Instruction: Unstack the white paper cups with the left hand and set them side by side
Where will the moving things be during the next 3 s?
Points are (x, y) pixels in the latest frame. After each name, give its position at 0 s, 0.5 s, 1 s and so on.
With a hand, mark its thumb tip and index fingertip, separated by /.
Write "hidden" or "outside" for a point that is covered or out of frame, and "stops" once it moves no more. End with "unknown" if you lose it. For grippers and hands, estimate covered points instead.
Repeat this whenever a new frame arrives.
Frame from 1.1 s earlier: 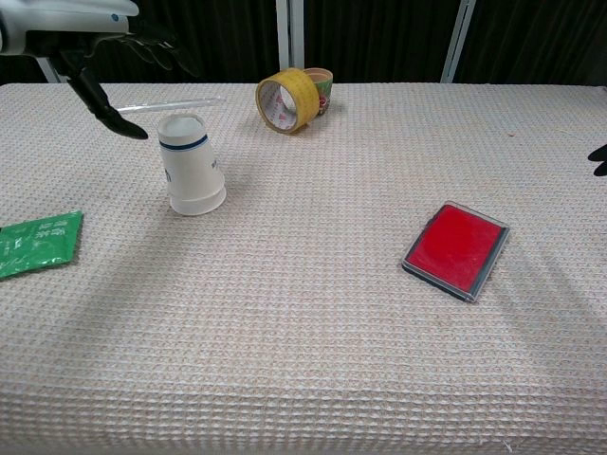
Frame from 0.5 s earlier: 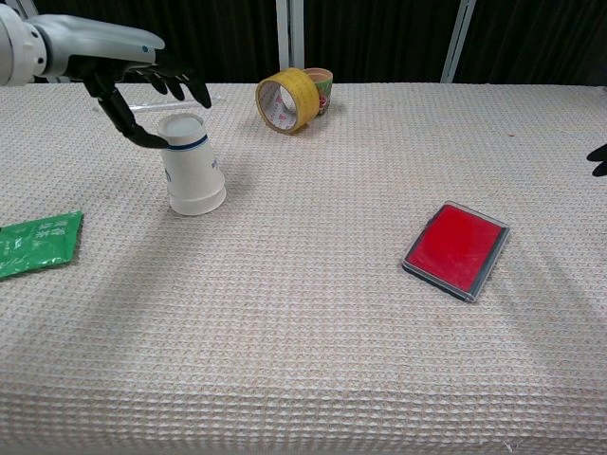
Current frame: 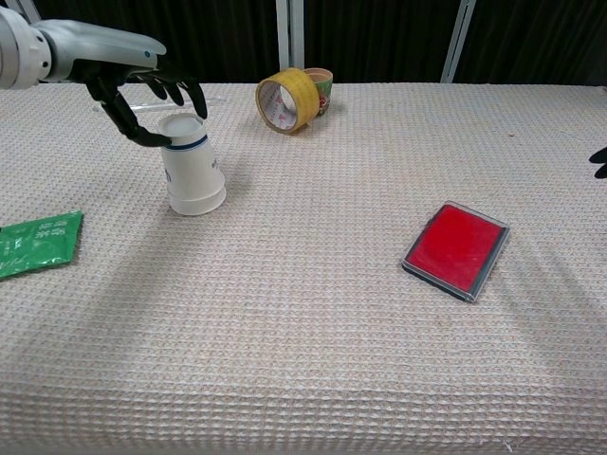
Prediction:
white paper cup: (190, 158) (185, 138) (144, 98) (105, 100) (133, 154) (141, 171) (139, 170)
left hand: (171, 141)/(205, 118) (164, 120)/(195, 94) (116, 78)/(149, 45) (76, 82)/(111, 49) (113, 140)/(144, 113) (124, 158)/(155, 133) (108, 143)/(143, 103)

